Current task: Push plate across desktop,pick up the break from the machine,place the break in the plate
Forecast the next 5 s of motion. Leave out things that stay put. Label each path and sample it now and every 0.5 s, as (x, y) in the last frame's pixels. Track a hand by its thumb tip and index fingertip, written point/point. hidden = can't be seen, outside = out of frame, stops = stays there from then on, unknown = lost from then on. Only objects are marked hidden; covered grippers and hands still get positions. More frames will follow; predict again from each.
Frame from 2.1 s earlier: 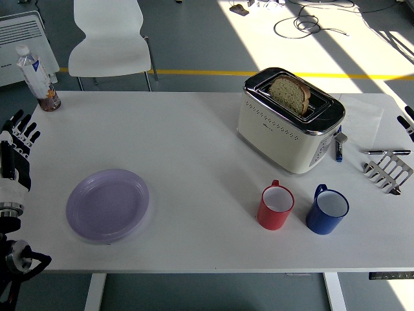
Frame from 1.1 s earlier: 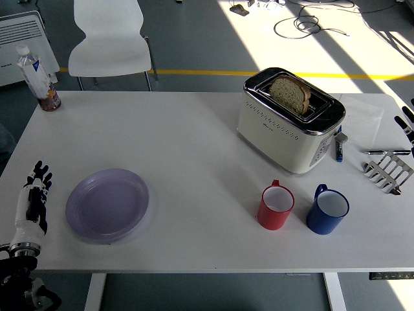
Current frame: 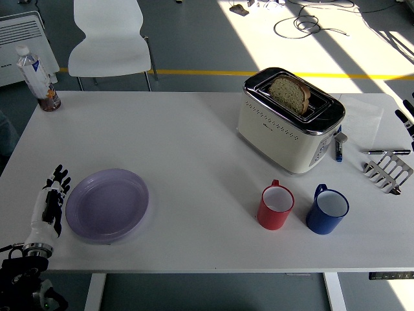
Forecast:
purple plate: (107, 205) (111, 205) (122, 205) (136, 206) (154, 209) (164, 213) (173, 215) (180, 218) (183, 219) stops
left robot hand: (54, 191)/(61, 166) (61, 194)/(69, 169) (70, 198)/(79, 172) (82, 195)/(94, 169) (95, 194)/(111, 168) (104, 199)/(123, 174) (110, 200)/(131, 176) (117, 196)/(139, 173) (115, 192)/(139, 170) (110, 186)/(133, 163) (62, 171)/(83, 144)
right robot hand: outside outside outside outside outside outside outside outside outside (413, 104)/(411, 71) (386, 51)/(389, 34)

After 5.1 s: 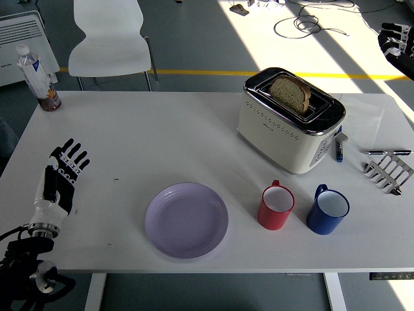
slice of bread: (288, 102) (288, 102) (288, 102) (288, 102) (288, 102) (288, 102) (288, 102) (289, 99) (285, 81) (281, 49) (242, 79)
left robot hand: (50, 167)/(71, 140) (9, 168)/(31, 138) (9, 168)/(32, 138) (7, 163)/(28, 133) (8, 162)/(30, 132) (10, 161)/(32, 132) (12, 160)/(34, 131) (13, 160)/(35, 131) (13, 161)/(35, 132) (14, 166)/(37, 137) (16, 169)/(39, 140)
right robot hand: (380, 38)/(383, 25) (309, 73)/(317, 45) (279, 82)/(287, 53) (272, 86)/(281, 61) (277, 90)/(286, 69) (280, 92)/(290, 73) (282, 92)/(291, 75) (287, 88)/(292, 75) (280, 68)/(283, 53) (275, 33)/(277, 17) (237, 61)/(238, 45)

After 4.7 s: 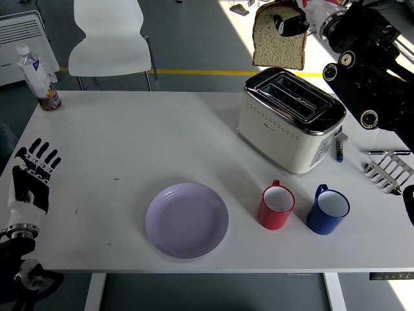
slice of bread: (279, 36) (217, 108) (207, 193) (188, 200) (188, 216) (184, 210) stops
left robot hand: (16, 168)/(39, 140) (16, 169)/(39, 140) (5, 168)/(27, 139) (8, 174)/(30, 146) (11, 176)/(32, 147) (6, 174)/(27, 144) (4, 172)/(24, 141) (2, 169)/(16, 134) (2, 166)/(13, 128) (8, 162)/(32, 131) (13, 156)/(36, 125)
right robot hand: (275, 18)/(278, 3) (211, 89)/(211, 73) (196, 174)/(194, 159) (180, 182)/(179, 168) (182, 197)/(179, 185) (182, 203)/(169, 180) (178, 157)/(174, 115) (240, 111)/(237, 73) (384, 93)/(363, 60) outside outside

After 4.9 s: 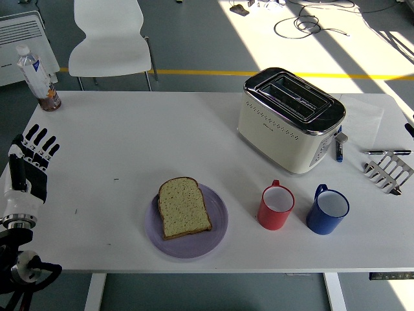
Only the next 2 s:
left robot hand: (13, 156)/(36, 126) (11, 154)/(35, 123) (9, 151)/(32, 121) (6, 151)/(30, 120) (6, 149)/(29, 118)

